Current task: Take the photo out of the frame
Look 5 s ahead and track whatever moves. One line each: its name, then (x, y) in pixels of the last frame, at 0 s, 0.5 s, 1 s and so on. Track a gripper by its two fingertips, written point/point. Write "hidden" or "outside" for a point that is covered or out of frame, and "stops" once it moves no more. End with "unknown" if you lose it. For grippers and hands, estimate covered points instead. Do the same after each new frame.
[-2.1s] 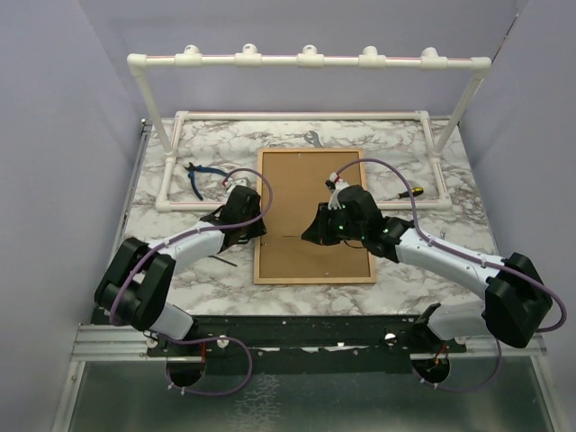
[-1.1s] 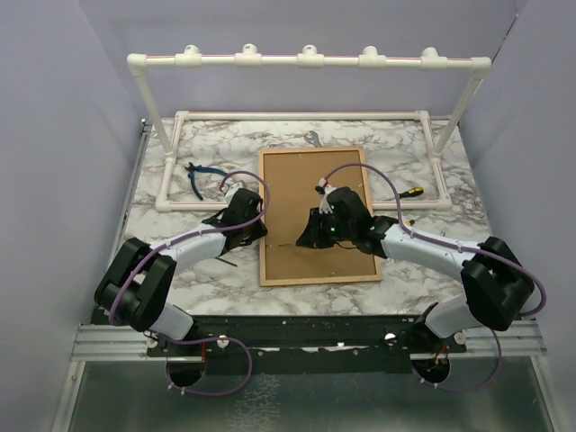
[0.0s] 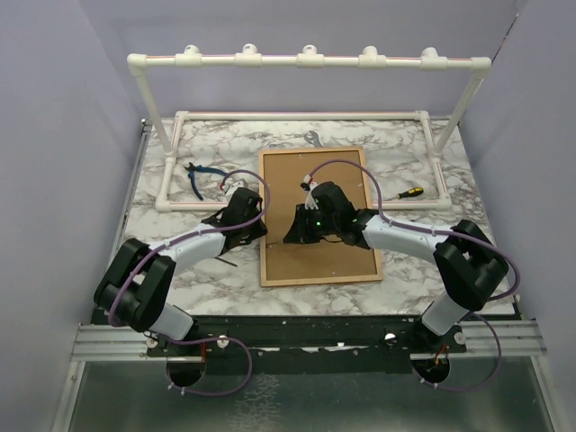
thin metal screwdriver: (284, 242) (285, 243) (290, 247) (295, 231) (296, 208) (298, 180) (284, 185) (281, 187) (280, 185) (283, 181) (290, 177)
robot's left gripper: (261, 230)/(266, 228) (261, 229)/(265, 228) (261, 229)/(265, 228) (261, 229)/(264, 228) (256, 225)/(265, 222) (251, 211)/(260, 208) (255, 213)/(265, 211) (258, 213)/(264, 212) stops
robot's right gripper: (286, 241)/(287, 241) (286, 242)/(288, 242) (290, 245)/(291, 245) (292, 239)/(294, 238) (298, 206)/(300, 206) (297, 181)/(299, 181) (284, 185)/(286, 184) (280, 187)/(282, 186) (281, 184)/(282, 184) (285, 179)/(287, 179) (285, 178)/(287, 178)

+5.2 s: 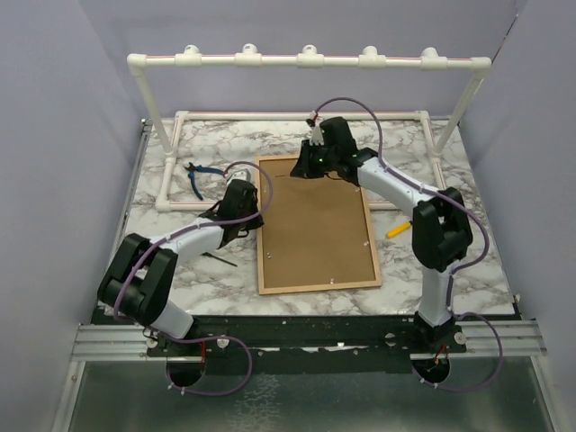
thin metal screwdriver: (292, 175) (333, 190) (325, 169) (313, 170) (312, 169) (310, 169) (309, 167) (307, 166) (304, 168) (323, 167) (351, 192)
robot's left gripper: (258, 219)/(261, 218) (249, 221)/(264, 218) (249, 196)/(267, 191) (244, 184)/(260, 178) (243, 183)/(257, 179) (248, 185)/(258, 182) (254, 183)/(257, 182) (255, 183)/(258, 182) (255, 183)/(258, 182) (253, 184)/(260, 181) (245, 197)/(261, 191)
robot's right gripper: (293, 174)/(295, 174) (334, 189)/(336, 189) (325, 169)/(327, 169) (313, 170)/(315, 170) (311, 169)/(313, 169) (311, 167)/(313, 167) (310, 167)/(312, 167) (307, 165)/(309, 165) (302, 168)/(304, 168) (316, 163)/(318, 163) (353, 191)/(355, 191)

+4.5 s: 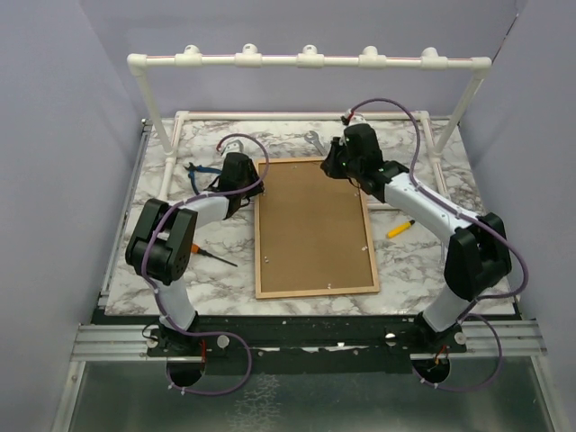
thin metal screwdriver: (325, 167) (352, 194) (363, 205) stops
robot's left gripper: (252, 185)/(260, 182) (246, 205)/(262, 199) (248, 228)/(261, 224) (253, 228)/(260, 227) (254, 227)/(257, 226) (254, 227)/(257, 226) (253, 227)/(256, 226) (253, 227)/(256, 226) stops
robot's right gripper: (324, 166)/(327, 166) (358, 194)/(361, 195) (365, 201)/(367, 201) (365, 202)/(368, 203) (363, 201)/(366, 201) (362, 198)/(365, 198) (361, 196)/(363, 196) (361, 195)/(363, 195) (358, 194)/(361, 194) (359, 191)/(361, 192) (363, 189)/(365, 189)

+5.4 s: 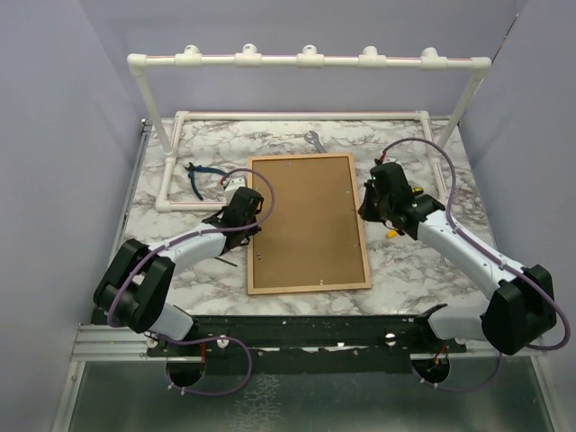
thin metal screwdriver: (364, 213) (367, 244) (370, 246) (372, 241) (371, 240) (370, 236) (369, 234) (353, 239) (333, 252) (328, 263) (328, 269)
robot's left gripper: (248, 224)/(251, 223) (249, 222)/(252, 222) (249, 222)/(252, 222) (249, 222)/(252, 222) (249, 222)/(252, 222) (248, 222)/(251, 221) (248, 222)/(251, 221) (248, 222)/(251, 221) (248, 218)/(251, 217) stops
robot's right gripper: (363, 211)/(365, 211) (364, 242)/(367, 243) (372, 246)/(375, 246) (373, 240)/(375, 240) (372, 240)/(375, 240) (369, 234)/(372, 234) (368, 232)/(371, 232) (353, 233)/(356, 233) (336, 250)/(338, 250) (329, 261)/(331, 260) (327, 269)/(329, 268)

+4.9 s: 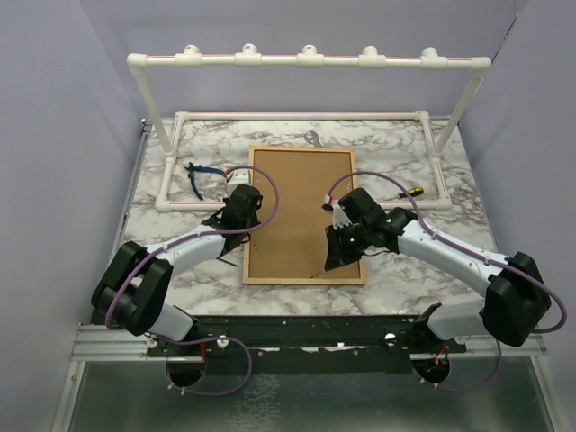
thin metal screwdriver: (328, 269) (328, 270) (336, 268) (343, 268) (343, 267) (352, 237) hidden hidden hidden hidden hidden
robot's left gripper: (247, 212)/(250, 212) (246, 216)/(249, 216) (247, 216)/(250, 216) (247, 215)/(250, 215) (246, 214)/(249, 214) (246, 214)/(249, 214) (243, 217)/(246, 217) (243, 219)/(246, 218) (240, 211)/(247, 209) (231, 219)/(244, 217) (229, 220)/(243, 217)
robot's right gripper: (328, 268)/(330, 267) (330, 269)/(332, 268) (337, 267)/(339, 266) (344, 266)/(347, 266) (344, 267)/(346, 266) (348, 237)/(350, 237) (386, 215)/(389, 216) (390, 222)/(392, 222) (389, 211)/(391, 211) (392, 217)/(395, 218) (383, 217)/(396, 218)

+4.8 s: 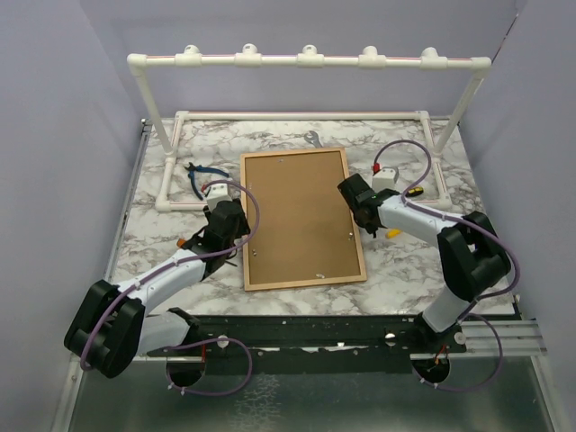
robot's left gripper: (229, 220)/(243, 217) (230, 220)/(244, 217) (232, 227)/(247, 223) (237, 231)/(249, 228) (243, 229)/(246, 228) (243, 229)/(246, 228) (243, 229)/(246, 229) (243, 227)/(246, 226) (247, 217)/(250, 217) stops
robot's right gripper: (390, 217)/(395, 218) (375, 215)/(390, 217) (352, 215)/(365, 215) (341, 218)/(354, 216) (325, 222)/(336, 219) (296, 247)/(315, 228) (301, 245)/(321, 219) (282, 280)/(291, 245) (279, 294)/(284, 260) (271, 285)/(276, 258) (274, 277)/(277, 263)

